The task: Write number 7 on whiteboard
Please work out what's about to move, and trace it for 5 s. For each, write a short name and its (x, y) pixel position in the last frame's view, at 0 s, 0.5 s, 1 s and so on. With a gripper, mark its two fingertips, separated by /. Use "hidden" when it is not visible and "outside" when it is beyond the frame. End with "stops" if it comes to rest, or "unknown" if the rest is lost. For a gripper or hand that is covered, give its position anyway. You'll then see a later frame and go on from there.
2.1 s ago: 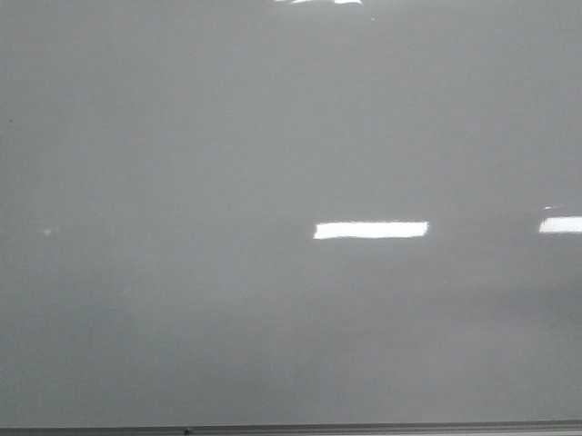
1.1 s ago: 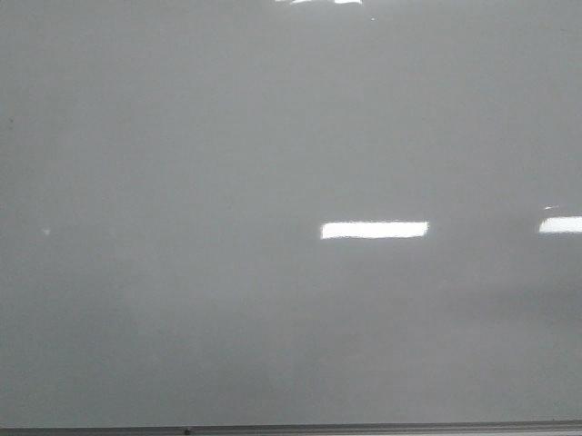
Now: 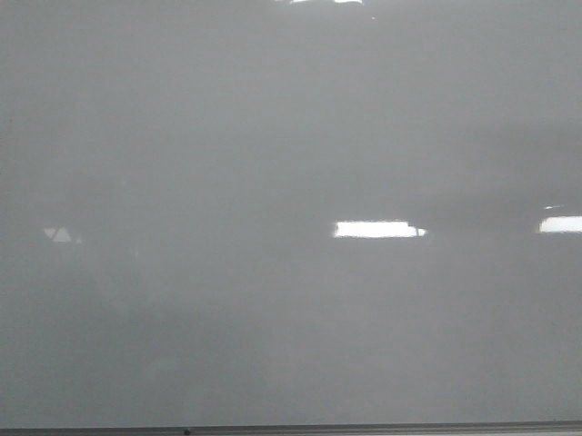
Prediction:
black-tipped marker with taped red piece: hidden hidden hidden hidden hidden hidden hidden (105, 116) (130, 134) stops
robot's left gripper: outside outside outside outside outside outside outside/(3, 162) (177, 137)/(177, 143) (199, 150)/(198, 158) stops
robot's right gripper: outside outside outside outside outside outside outside outside outside outside/(188, 34) (154, 52)/(182, 75)

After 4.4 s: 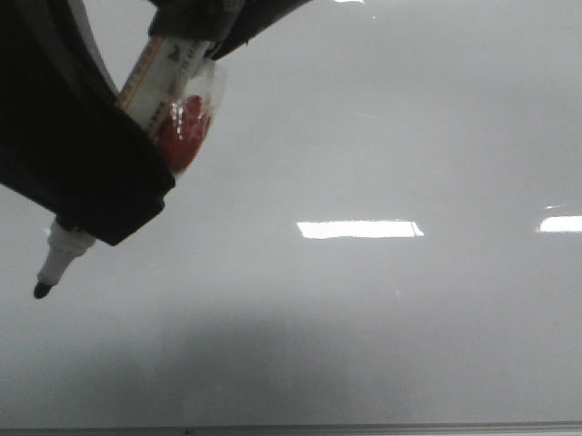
black-tipped marker with taped red piece: (130, 134) (130, 137) (141, 144) (277, 131) (288, 110) (299, 89) (329, 89) (225, 131) (92, 141) (5, 127) (4, 117)
robot's left gripper: (199, 150)/(198, 158) (200, 150)/(198, 157) (216, 124)/(220, 145) outside outside outside outside outside outside outside (10, 141)/outside
robot's right gripper: outside/(192, 31) (144, 44)/(182, 74) (162, 53)/(183, 70) (289, 90)/(303, 90) (216, 33)/(235, 36) (219, 60)/(237, 61) (342, 66)/(358, 66) (290, 213)/(306, 208) (51, 98)/(75, 85) outside outside

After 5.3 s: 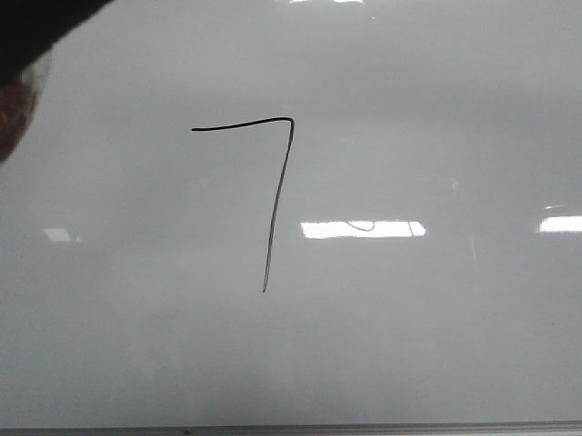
robot's left gripper: (10, 141)/outside (11, 168)/(19, 172) outside outside outside outside outside outside outside outside outside

